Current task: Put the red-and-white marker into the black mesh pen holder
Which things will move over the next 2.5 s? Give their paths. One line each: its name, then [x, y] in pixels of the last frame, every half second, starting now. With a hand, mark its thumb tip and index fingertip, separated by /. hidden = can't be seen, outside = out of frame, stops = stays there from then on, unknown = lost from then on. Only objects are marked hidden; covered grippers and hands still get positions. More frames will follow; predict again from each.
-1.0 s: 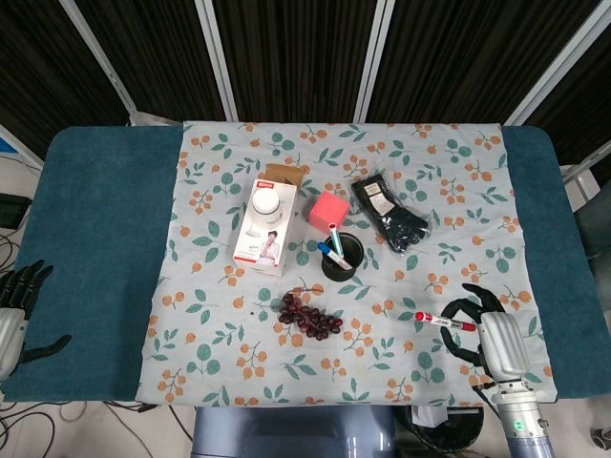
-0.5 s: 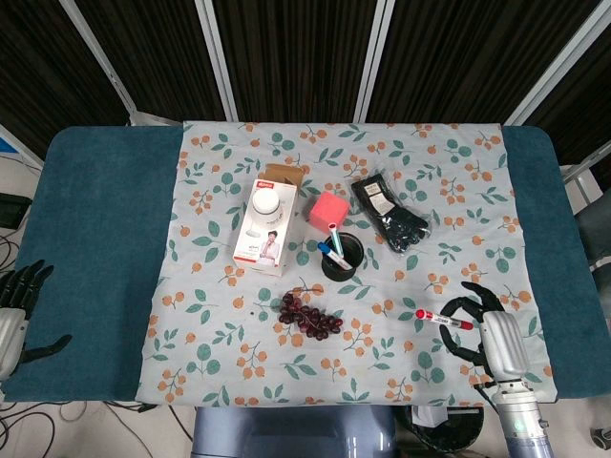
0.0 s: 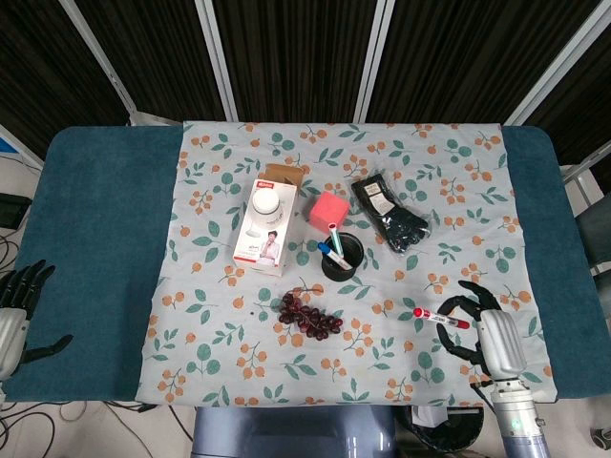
red-and-white marker: [441, 318] [396, 293] [345, 265] [332, 236] [342, 239] [338, 250]
right robot hand: [439, 325]/[441, 312] [394, 299]/[397, 287] [343, 272]/[347, 259] [329, 244]/[333, 231] [340, 245]/[344, 233] [338, 255]/[349, 225]

